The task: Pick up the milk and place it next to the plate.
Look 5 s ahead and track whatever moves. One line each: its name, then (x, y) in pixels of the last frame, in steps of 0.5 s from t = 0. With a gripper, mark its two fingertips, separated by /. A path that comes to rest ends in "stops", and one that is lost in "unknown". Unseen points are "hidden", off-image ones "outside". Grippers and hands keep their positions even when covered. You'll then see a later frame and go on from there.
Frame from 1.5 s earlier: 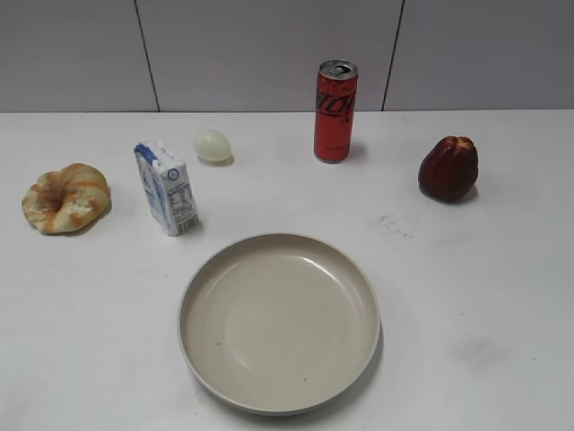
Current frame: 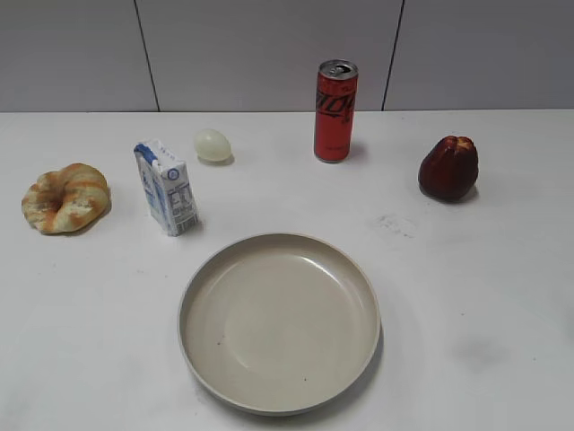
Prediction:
blue and white milk carton: (167, 188) (167, 188) (167, 188) (167, 188) (167, 180) (170, 147) (172, 114) (302, 78) (458, 129) (439, 227) (426, 248)
robot's right gripper: outside (298, 90)/(349, 75) (137, 130)/(195, 107) (133, 164)/(183, 143) (146, 196)/(184, 180) (153, 193)/(175, 183) (144, 132)/(167, 122) (317, 72)/(340, 65) (449, 154)/(477, 148) (411, 245)/(438, 246) (394, 265)/(422, 266)

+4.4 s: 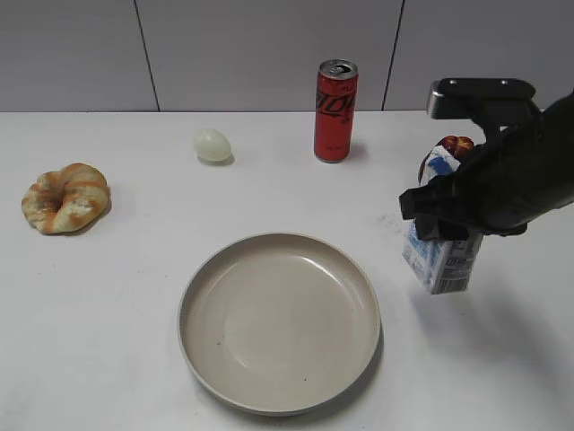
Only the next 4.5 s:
blue and white milk carton: (442, 222) (430, 242) (418, 262) (411, 274) stops
robot's right gripper: (421, 232)/(448, 232) (398, 265)/(424, 267) (386, 266)/(429, 269) (388, 212)/(443, 211) (515, 206)/outside outside outside outside outside outside

